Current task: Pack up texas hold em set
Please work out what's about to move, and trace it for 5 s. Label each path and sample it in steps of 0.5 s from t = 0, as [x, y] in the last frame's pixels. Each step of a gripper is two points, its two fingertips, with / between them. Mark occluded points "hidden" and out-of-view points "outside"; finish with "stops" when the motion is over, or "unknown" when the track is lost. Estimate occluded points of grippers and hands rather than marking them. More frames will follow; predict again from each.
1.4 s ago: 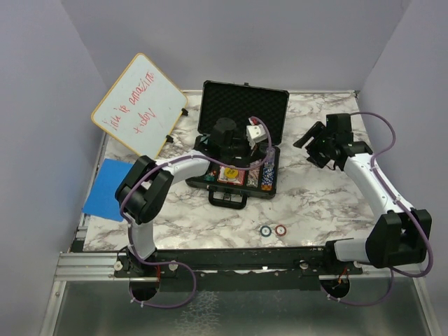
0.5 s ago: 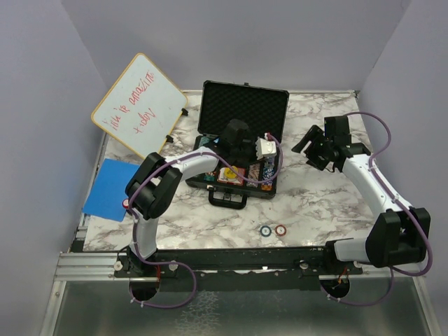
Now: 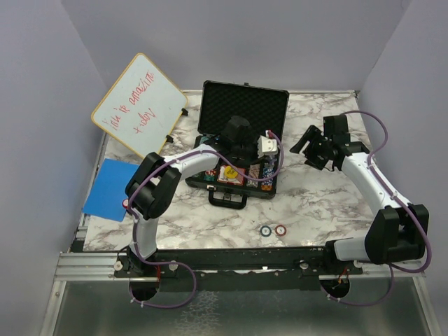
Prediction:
robot's left gripper: [270, 160]/[270, 160] [268, 166]/[268, 167] [268, 164]/[268, 165] [269, 167]/[269, 167] [269, 160]/[270, 166] [246, 136]/[254, 148] [205, 127]/[227, 132] [205, 128]/[227, 133] [205, 129]/[227, 132] [209, 132]/[231, 136] [214, 149]/[233, 154]
robot's right gripper: [292, 150]/[305, 161] [289, 152]/[302, 163] [289, 153]/[302, 163] [289, 154]/[302, 164] [291, 165]/[307, 175] [278, 199]/[298, 204] [271, 226]/[286, 226] [276, 230]/[289, 230] [276, 229]/[288, 230] [277, 226]/[286, 226] [272, 207]/[281, 207]

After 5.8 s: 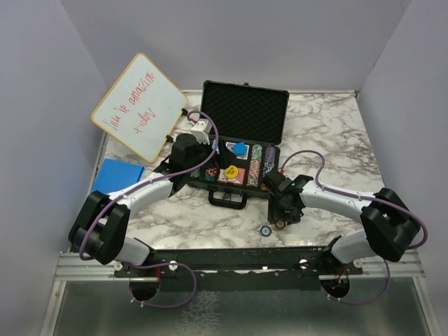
red poker chip: [280, 224] [281, 224] [280, 223] [278, 220] [278, 220] [279, 220] [277, 215] [274, 202] [270, 183] [263, 167] [263, 168]
robot's left gripper: [218, 151]/[236, 155] [218, 151]/[236, 155] [218, 152]/[236, 156] [220, 153]/[238, 157] [221, 155]/[239, 159] [221, 156]/[239, 160] [221, 156]/[239, 161] [223, 159]/[240, 164] [239, 161]/[252, 171] [253, 158]/[263, 163] [259, 158]/[259, 158]
robot's right gripper: [272, 221]/[287, 222] [276, 222]/[287, 223] [277, 220]/[286, 221] [275, 212]/[289, 214] [271, 216]/[288, 217] [273, 217]/[283, 218] [273, 213]/[283, 214] [271, 198]/[281, 199] [269, 168]/[276, 172] [261, 156]/[267, 163] [260, 154]/[268, 162]

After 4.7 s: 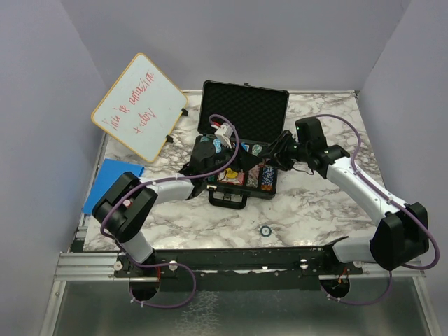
red poker chip: [262, 163] [264, 171] [265, 176] hidden hidden hidden [252, 184] hidden hidden hidden hidden
robot's left gripper: [256, 156]/[262, 158] [260, 161]/[260, 161] [266, 183]/[266, 183] [268, 184]/[268, 184] [266, 180]/[266, 183] [263, 171]/[266, 179] [229, 133]/[246, 144] [207, 139]/[231, 146] [197, 139]/[222, 142] [200, 141]/[224, 145] [201, 143]/[224, 148]
robot's right gripper: [260, 155]/[266, 162] [266, 147]/[278, 159] [286, 161]/[297, 175] [288, 162]/[299, 176] [284, 164]/[295, 177] [287, 164]/[300, 174] [274, 196]/[292, 200] [256, 224]/[276, 221] [256, 228]/[271, 225] [259, 230]/[271, 228] [261, 231]/[271, 229]

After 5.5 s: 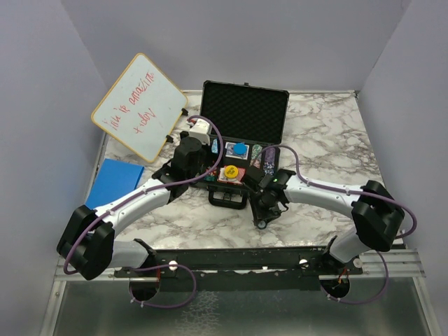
teal poker chip: [262, 224] [257, 191] [252, 155] [244, 148] [240, 146] [240, 145] [242, 154] [242, 158] [243, 158] [242, 155] [212, 171]
robot's left gripper: [202, 144]/[226, 149] [206, 148]/[229, 153] [226, 152]/[243, 158] [237, 153]/[251, 157] [240, 148]/[242, 149] [241, 149]/[241, 149] [244, 158]/[244, 158] [241, 160]/[241, 160] [241, 161]/[241, 161] [232, 151]/[238, 158] [159, 150]/[179, 142]
robot's right gripper: [257, 223]/[266, 221] [254, 189]/[263, 189] [249, 151]/[258, 154] [242, 145]/[249, 147] [239, 145]/[246, 147] [236, 139]/[250, 144] [241, 149]/[246, 141] [246, 160]/[246, 155] [244, 157]/[244, 155] [242, 154]/[242, 153] [212, 169]/[212, 169]

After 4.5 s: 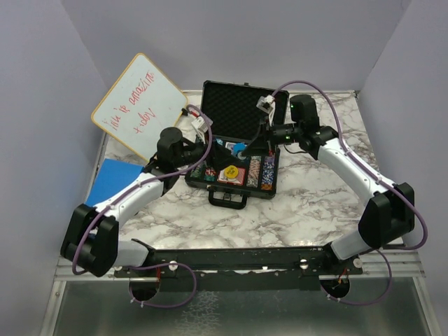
teal poker chip: [242, 155] [212, 171] [205, 174] [208, 178] stops
robot's left gripper: [231, 151]/[238, 158] [158, 150]/[179, 142] [152, 150]/[173, 141] [152, 151]/[173, 142] [152, 151]/[173, 143] [152, 153]/[173, 144] [151, 153]/[173, 144] [152, 153]/[176, 145] [163, 146]/[187, 141] [170, 135]/[193, 130] [178, 122]/[200, 117]
robot's right gripper: [241, 154]/[241, 153] [212, 170]/[212, 169] [203, 174]/[203, 173] [206, 177]/[206, 177] [208, 175]/[208, 175] [208, 174]/[210, 171] [207, 177]/[212, 168] [222, 150]/[239, 139] [292, 117]/[318, 120] [282, 113]/[301, 120] [270, 104]/[287, 111]

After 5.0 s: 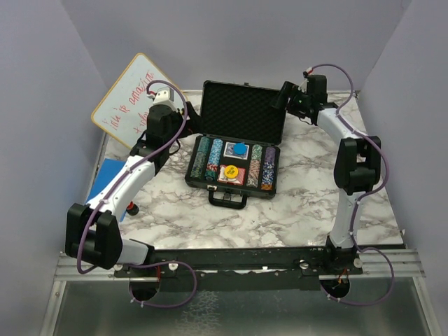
red poker chip: [252, 184] [252, 184] [252, 184] [252, 184] [229, 201] [222, 208] [219, 211] hidden hidden hidden hidden
teal poker chip: [210, 178] [210, 178] [210, 178] [210, 178] [192, 179] [189, 181] [188, 182] hidden hidden hidden hidden
black poker case: [237, 143] [237, 143] [236, 144] [234, 150] [226, 164] [224, 170] [221, 177] [220, 183] stops
robot's left gripper: [178, 122]/[200, 118] [178, 119]/[200, 114] [176, 109]/[199, 105] [181, 95]/[204, 93] [188, 99]/[209, 96] [188, 95]/[209, 91] [182, 94]/[204, 89] [182, 109]/[204, 103] [174, 165]/[195, 158] [169, 174]/[191, 169] [165, 175]/[187, 171]
robot's right gripper: [270, 104]/[287, 111] [267, 108]/[281, 111] [267, 112]/[281, 110] [262, 127]/[277, 118] [260, 153]/[275, 145] [260, 171]/[273, 159] [263, 177]/[272, 162] [257, 167]/[269, 157] [254, 169]/[272, 167] [255, 182]/[273, 184] [255, 189]/[272, 196]

